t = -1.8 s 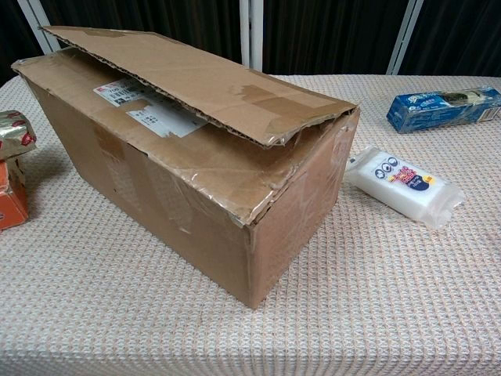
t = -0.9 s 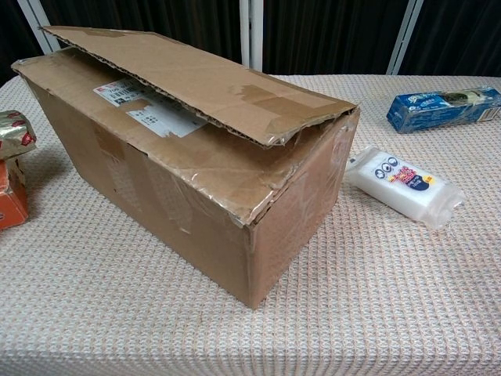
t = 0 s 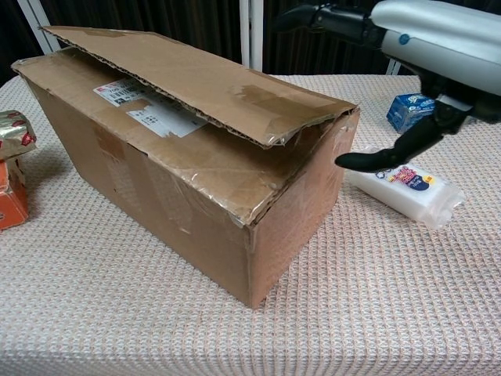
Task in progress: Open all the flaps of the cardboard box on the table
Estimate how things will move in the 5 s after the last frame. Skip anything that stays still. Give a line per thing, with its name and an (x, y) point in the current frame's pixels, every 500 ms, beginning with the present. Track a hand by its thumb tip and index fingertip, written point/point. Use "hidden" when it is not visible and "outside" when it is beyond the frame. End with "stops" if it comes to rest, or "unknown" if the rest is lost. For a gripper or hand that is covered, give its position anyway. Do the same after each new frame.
brown cardboard box: (196, 153) (196, 153) (198, 148) (204, 143) (205, 148) (204, 152) (204, 152) (204, 152) (203, 152) (203, 152) (196, 150)
left robot hand: outside outside outside outside outside outside (149, 18)/(174, 6) (205, 36)/(233, 22) (230, 31)/(239, 47) (240, 16)/(223, 67) (210, 3)/(195, 53)
right robot hand: (337, 161)/(275, 27) (287, 143)/(230, 20) (306, 65)/(264, 6) (348, 27)/(318, 0) outside outside outside outside outside outside outside

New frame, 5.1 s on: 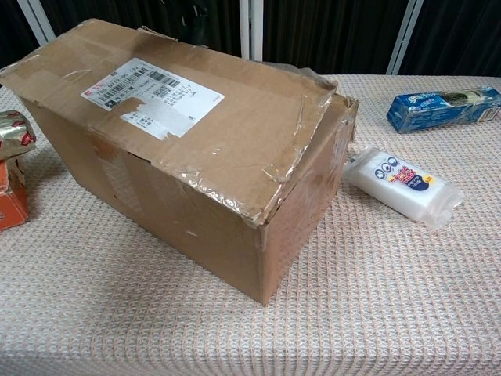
brown cardboard box: (194, 150) (192, 145) (192, 147) (191, 156) (190, 158) (190, 158) (190, 158) (185, 156) (180, 153) stops
left robot hand: (204, 2)/(190, 50) outside outside outside outside (160, 79)/(219, 3) (179, 109)/(236, 19) (175, 104)/(231, 26) (160, 64)/(212, 15) outside outside

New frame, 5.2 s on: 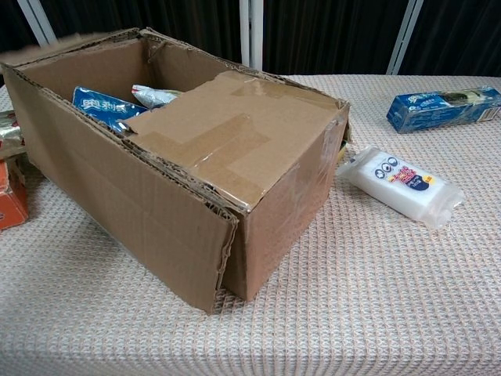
brown cardboard box: (178, 154) (178, 154) (178, 154) (178, 154) (178, 154) (181, 154) (186, 153) (187, 153) (188, 155) (204, 165) (196, 163)
right robot hand: outside outside outside (172, 60)/(135, 74) (182, 65)/(156, 84) (193, 47)/(180, 76) (194, 13)/(182, 47) outside outside outside outside

